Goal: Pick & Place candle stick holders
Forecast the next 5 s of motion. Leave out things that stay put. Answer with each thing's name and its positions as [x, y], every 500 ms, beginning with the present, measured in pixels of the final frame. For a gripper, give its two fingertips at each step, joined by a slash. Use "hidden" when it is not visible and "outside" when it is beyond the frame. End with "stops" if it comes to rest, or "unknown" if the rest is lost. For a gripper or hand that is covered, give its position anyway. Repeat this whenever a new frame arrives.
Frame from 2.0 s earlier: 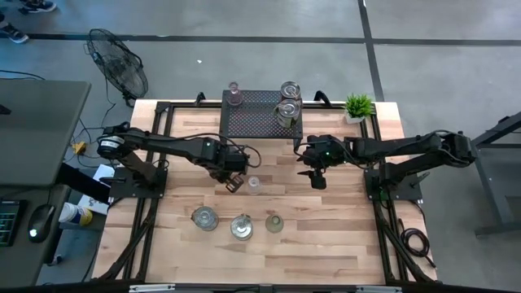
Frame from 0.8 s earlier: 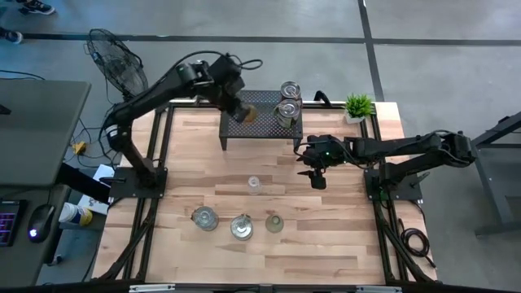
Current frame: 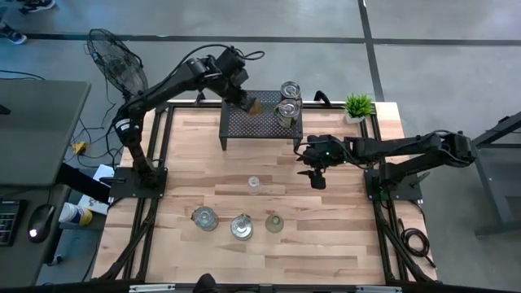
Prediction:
robot's left gripper: [248, 102]/[248, 102] [249, 103]/[249, 103] [250, 102]/[250, 102] [249, 101]/[249, 101] [249, 98]/[250, 99] [249, 95]/[252, 97] [245, 97]/[245, 97] [250, 123]/[250, 123] [264, 128]/[264, 128] [265, 118]/[265, 118] [261, 111]/[261, 111]
robot's right gripper: [297, 173]/[296, 161] [297, 173]/[296, 161] [297, 173]/[296, 161] [297, 173]/[296, 161] [298, 173]/[297, 162] [298, 174]/[297, 162] [299, 172]/[298, 160] [300, 165]/[301, 153] [306, 159]/[308, 148] [306, 155]/[309, 144] [305, 155]/[308, 143]

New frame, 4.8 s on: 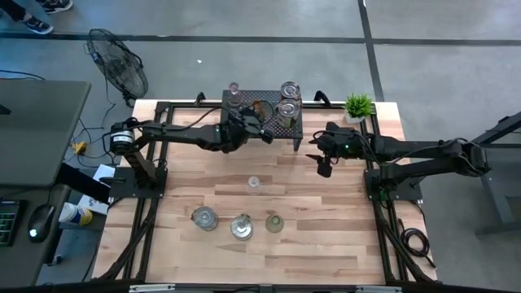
amber glass candlestick holder: [256, 111] [253, 106] [250, 104] [250, 104] [250, 104] [250, 104] [251, 103] [251, 102] [252, 101] stops
robot's left gripper: [263, 114]/[263, 114] [261, 106]/[261, 106] [265, 109]/[265, 109] [250, 119]/[250, 119] [252, 126]/[252, 126] [248, 112]/[248, 112] [247, 108]/[247, 108] [247, 106]/[247, 106] [248, 101]/[248, 101] [252, 102]/[252, 102] [254, 102]/[254, 102]

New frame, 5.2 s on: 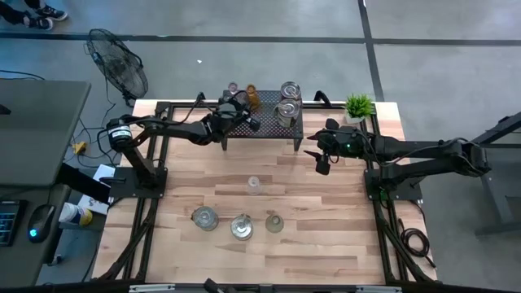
robot's left gripper: [252, 101]/[252, 101] [257, 106]/[257, 106] [253, 114]/[253, 114] [248, 128]/[248, 128] [234, 139]/[234, 139] [225, 156]/[225, 156] [214, 175]/[217, 177] [203, 187]/[206, 190] [182, 196]/[188, 210] [185, 210]/[188, 225] [191, 207]/[194, 222]

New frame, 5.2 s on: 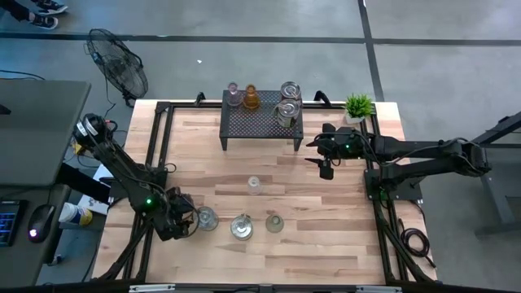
robot's left gripper: [192, 207]/[194, 222] [188, 209]/[196, 220] [183, 214]/[194, 218] [173, 207]/[185, 210] [173, 202]/[187, 205] [185, 204]/[200, 208] [186, 207]/[202, 211] [186, 207]/[203, 211] [189, 199]/[201, 210] [194, 204]/[200, 211] [198, 206]/[200, 210]
robot's right gripper: [304, 159]/[305, 146] [305, 160]/[305, 148] [305, 162]/[305, 149] [305, 162]/[305, 150] [306, 163]/[306, 151] [306, 163]/[307, 151] [308, 165]/[308, 153] stops

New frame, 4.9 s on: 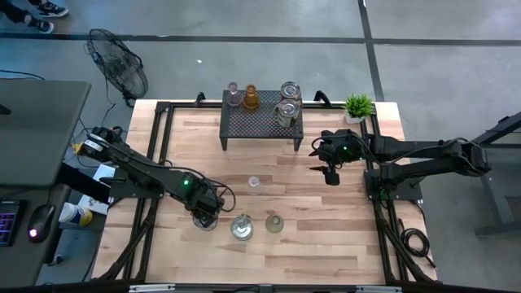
clear bluish glass candle holder: [205, 218] [208, 218] [218, 208] [228, 194] [237, 180] [245, 165] [253, 165] [256, 167] stops
robot's left gripper: [197, 206]/[200, 210] [200, 208]/[200, 208] [208, 201]/[208, 201] [218, 173]/[218, 173] [229, 165]/[229, 165] [242, 156]/[242, 156] [249, 156]/[249, 156] [255, 155]/[255, 155] [255, 157]/[255, 157] stops
robot's right gripper: [309, 168]/[308, 156] [309, 168]/[308, 156] [308, 168]/[308, 156] [309, 168]/[308, 157] [304, 174]/[301, 162] [298, 175]/[295, 163] [289, 180]/[285, 168] [281, 183]/[276, 172] [271, 184]/[264, 173] [276, 183]/[271, 172] [276, 183]/[270, 173]

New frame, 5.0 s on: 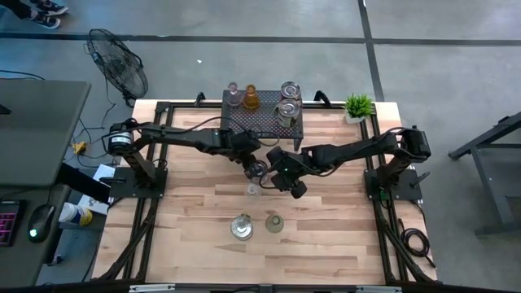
robot's left gripper: [255, 158]/[257, 161] [249, 149]/[252, 156] [231, 145]/[235, 153] [224, 152]/[228, 160] stops
robot's right gripper: [276, 183]/[270, 173] [276, 182]/[269, 172] [271, 181]/[264, 171] [271, 182]/[264, 172] [271, 179]/[264, 170] [272, 181]/[264, 172] [270, 184]/[261, 176] [268, 179]/[262, 173] stops

